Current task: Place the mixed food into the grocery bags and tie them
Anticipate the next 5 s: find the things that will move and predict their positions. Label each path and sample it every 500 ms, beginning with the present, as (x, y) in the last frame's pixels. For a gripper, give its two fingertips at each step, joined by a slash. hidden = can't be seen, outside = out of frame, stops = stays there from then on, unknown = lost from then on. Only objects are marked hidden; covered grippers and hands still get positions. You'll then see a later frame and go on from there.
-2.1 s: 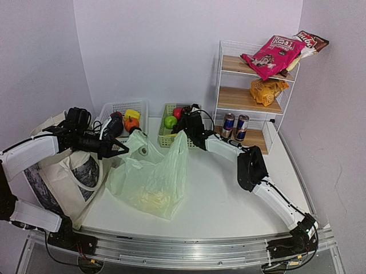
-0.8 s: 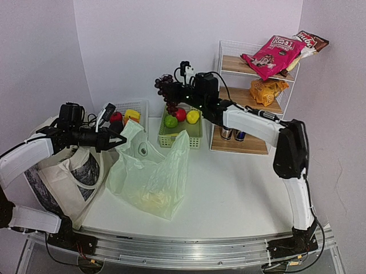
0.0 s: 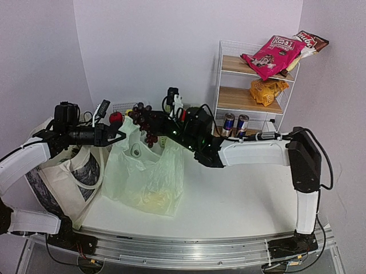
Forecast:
light green plastic bag: (145, 171) (143, 173) (142, 173) (143, 175) (146, 179) stops
bunch of dark red grapes: (144, 121) (141, 147) (141, 158) hidden hidden hidden hidden hidden hidden hidden hidden
yellow banana: hidden hidden hidden hidden (175, 136) (175, 136) (175, 136) (177, 143) (179, 147) (179, 148) hidden
green plastic basket: (180, 127) (180, 127) (180, 127) (180, 127) (180, 127) (180, 127) (180, 127) (180, 133) (180, 136) (180, 137) (180, 147)
green apple: hidden (170, 122) (170, 122) hidden (170, 122) hidden (170, 122) (167, 129) (165, 134) (165, 135) (163, 143)
red apple: (180, 115) (180, 115) (180, 115) hidden (180, 115) hidden hidden hidden (170, 123) (171, 124) hidden
yellow lemon: hidden (193, 117) (193, 117) (193, 117) (193, 117) hidden hidden hidden hidden (185, 125) hidden
robot's left gripper: (125, 136)/(125, 136) (124, 131)/(124, 131) (123, 131)/(123, 131) (122, 133)/(122, 133) (118, 153)/(118, 153) (118, 169)/(118, 169) (121, 166)/(121, 167) (121, 162)/(121, 163) (122, 161)/(122, 162) (122, 161)/(122, 161) (123, 159)/(123, 159)
robot's right gripper: (145, 113)/(145, 113) (142, 140)/(143, 140) (139, 156)/(139, 156) (136, 178)/(149, 175) (145, 113)/(166, 108) (162, 119)/(177, 116) (170, 134)/(183, 132) (172, 146)/(183, 144) (163, 133)/(177, 129) (181, 144)/(195, 142) (179, 155)/(194, 153)

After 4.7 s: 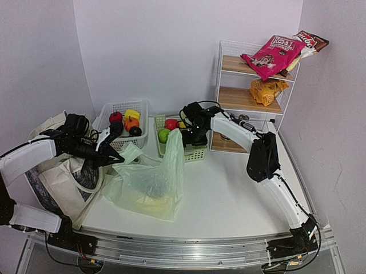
light green plastic bag: (147, 182) (146, 181) (146, 184) (146, 184) (146, 185) (146, 183) (144, 182) (138, 186) stops
yellow banana: (180, 149) hidden hidden hidden (179, 158) (164, 126) (138, 155) (136, 187) (130, 199) stops
green plastic basket: (181, 139) (179, 154) (180, 158) (181, 159) (181, 159) (181, 159) (181, 159) (181, 159) (181, 159) (181, 159) (178, 153)
green apple: (165, 136) (162, 150) (163, 154) (164, 156) (164, 156) (164, 156) hidden hidden (164, 156) (165, 156) (164, 151)
red apple: (172, 125) hidden (172, 142) (173, 143) (173, 143) (173, 143) hidden (174, 143) (174, 143) (174, 144) (173, 140)
yellow lemon: (185, 125) hidden hidden hidden hidden (190, 144) hidden (190, 144) hidden (190, 145) (189, 140)
robot's left gripper: (123, 159)/(123, 160) (123, 156)/(123, 157) (121, 154)/(121, 155) (121, 154)/(121, 154) (120, 150)/(120, 150) (120, 144)/(120, 144) (118, 137)/(118, 137) (117, 135)/(117, 135) (114, 138)/(114, 138) (113, 140)/(113, 140) (112, 139)/(112, 139)
robot's right gripper: (181, 147)/(195, 146) (176, 164)/(191, 162) (174, 172)/(189, 170) (178, 183)/(187, 181) (184, 165)/(191, 163) (174, 130)/(182, 127) (137, 164)/(144, 161) (135, 202)/(141, 196) (137, 175)/(150, 153) (192, 184)/(196, 162) (186, 178)/(187, 169)

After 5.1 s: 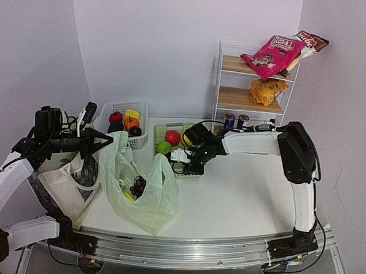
light green plastic bag: (138, 187) (138, 187) (137, 187) (138, 187) (138, 187) (140, 181) (158, 163) (173, 154) (178, 155) stops
green plastic basket: (178, 151) (176, 140) (174, 129) stops
green apple: (164, 149) (164, 138) (164, 126) stops
red apple: (173, 138) (173, 128) (173, 117) (173, 116) (173, 116) (173, 116) (173, 116) (173, 116) (173, 116) hidden (173, 116)
yellow lemon: (188, 139) (187, 129) (186, 119) hidden hidden hidden (186, 119) (186, 119) (186, 119) hidden hidden
robot's left gripper: (112, 139)/(112, 139) (113, 140)/(113, 140) (113, 140)/(113, 140) (113, 139)/(113, 139) (114, 139)/(114, 139) (113, 138)/(113, 139) (107, 117)/(107, 117) (132, 141)/(132, 141) (141, 145)/(141, 146) (143, 153)/(143, 154) (143, 159)/(143, 159)
robot's right gripper: (185, 173)/(185, 165) (180, 149)/(182, 142) (178, 145)/(182, 137) (174, 137)/(185, 119) (156, 153)/(177, 145) (157, 167)/(159, 167) (196, 97)/(196, 96) (209, 97)/(209, 97) (215, 98)/(228, 97) (153, 109)/(167, 101) (141, 150)/(155, 144)

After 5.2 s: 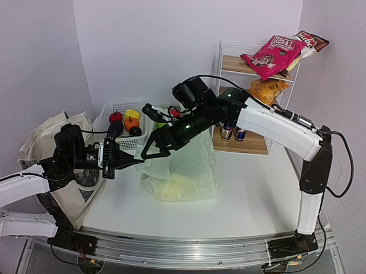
light green plastic bag: (180, 156) (179, 156) (176, 157) (172, 158) (168, 158) (164, 159) (160, 162) (161, 162) (161, 163) (161, 163) (174, 156)
robot's left gripper: (143, 159)/(143, 160) (143, 160)/(143, 161) (133, 132)/(137, 160) (148, 132)/(148, 158) (153, 122)/(153, 145) (149, 129)/(149, 129) (149, 138)/(150, 139) (149, 140)/(149, 141) (149, 140)/(149, 140) (148, 138)/(148, 138) (137, 152)/(137, 152)
robot's right gripper: (143, 156)/(156, 150) (146, 151)/(146, 150) (153, 123)/(153, 123) (150, 114)/(150, 114) (135, 100)/(135, 99) (137, 97)/(137, 96) (178, 82)/(198, 71) (167, 99)/(184, 93) (164, 111)/(180, 106) (172, 126)/(175, 126) (206, 100)/(206, 100)

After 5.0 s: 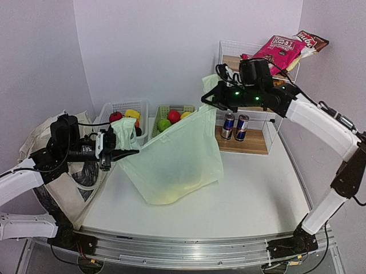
light green plastic bag: (174, 155) (175, 168) (176, 174) (175, 173) (172, 172) (171, 170) (172, 167) (173, 163) (173, 161) stops
robot's left gripper: (138, 150)/(138, 151) (141, 167)/(140, 167) (146, 181)/(146, 181) (150, 178)/(150, 178) (161, 165)/(161, 165) (166, 159)/(166, 160) (169, 155)/(169, 155) (170, 147)/(170, 148) (170, 137)/(170, 138) (174, 133)/(174, 134) (175, 132)/(175, 133)
robot's right gripper: (204, 99)/(204, 99) (206, 124)/(207, 124) (192, 128)/(192, 128) (166, 111)/(166, 111) (155, 124)/(155, 124) (155, 134)/(155, 134) (158, 131)/(166, 128) (177, 117)/(181, 115) (182, 120)/(186, 114) (171, 121)/(178, 111) (169, 119)/(170, 116)

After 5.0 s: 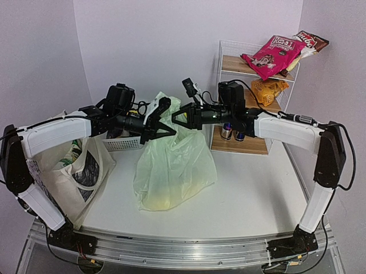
robot's left gripper: (175, 132)/(175, 133) (163, 122)/(163, 139) (161, 101)/(161, 117) (167, 104)/(170, 114) (166, 95)/(166, 107) (172, 107)/(172, 108) (171, 108)/(171, 108) (171, 108)/(171, 108) (170, 108)/(170, 109) (170, 110)/(170, 110) (166, 112)/(166, 113)
robot's right gripper: (169, 119)/(170, 116) (173, 123)/(174, 123) (175, 123)/(175, 123) (176, 122)/(176, 122) (177, 122)/(177, 122) (177, 123)/(178, 121) (183, 105)/(189, 98) (183, 112)/(188, 105) (187, 111)/(192, 105) (178, 127)/(180, 124) (186, 111)/(186, 111)

